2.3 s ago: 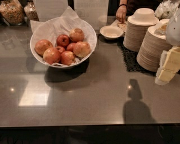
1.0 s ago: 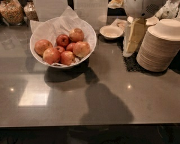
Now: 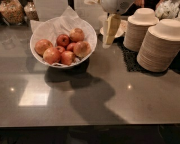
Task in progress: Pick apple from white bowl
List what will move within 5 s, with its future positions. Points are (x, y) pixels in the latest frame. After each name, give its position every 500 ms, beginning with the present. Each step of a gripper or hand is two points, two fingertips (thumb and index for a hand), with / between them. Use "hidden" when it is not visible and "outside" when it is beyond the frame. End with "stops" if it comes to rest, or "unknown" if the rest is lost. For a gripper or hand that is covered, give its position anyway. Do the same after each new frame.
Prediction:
small paper bowl: hidden hidden (141, 7) (124, 3) hidden hidden hidden hidden hidden hidden hidden
robot gripper: (106, 47)/(85, 2) (96, 41)/(80, 0) (92, 39)/(78, 0) (90, 46)/(78, 2) (88, 50)/(78, 8) (85, 50)/(77, 9) (83, 52)/(76, 11) (83, 55)/(77, 15) (83, 57)/(78, 19) (83, 57)/(77, 20) (82, 56)/(75, 28)
human hand on the right: (156, 7)/(158, 9) (156, 8)/(158, 9) (149, 5)/(151, 8) (130, 2)/(128, 7) outside outside outside outside outside outside outside

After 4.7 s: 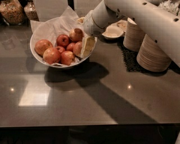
red-yellow apple: (82, 49) (81, 47) (82, 41) (82, 42) (82, 42) (82, 43) (82, 43) (82, 41) (81, 37) (81, 38) (82, 35)
robot gripper: (83, 57)/(77, 21) (80, 53)/(75, 29) (77, 45)/(75, 32) (79, 47)/(78, 25) (82, 48)/(82, 18) (83, 50)/(83, 14) (82, 53)/(81, 17) (80, 50)/(80, 21) (78, 44)/(79, 28) (78, 45)/(79, 29) (80, 42)/(80, 25)

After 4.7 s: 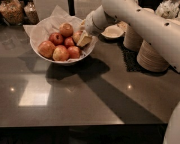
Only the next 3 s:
red-yellow apple: (81, 38) (83, 33) (85, 26) (86, 17) (85, 14) (81, 13) (75, 12)
robot gripper: (78, 45)/(79, 29) (81, 40)/(81, 24) (84, 32)/(82, 17) (86, 24)/(83, 8) (85, 22)/(81, 4) (81, 21)/(79, 4) (75, 21)/(75, 3)

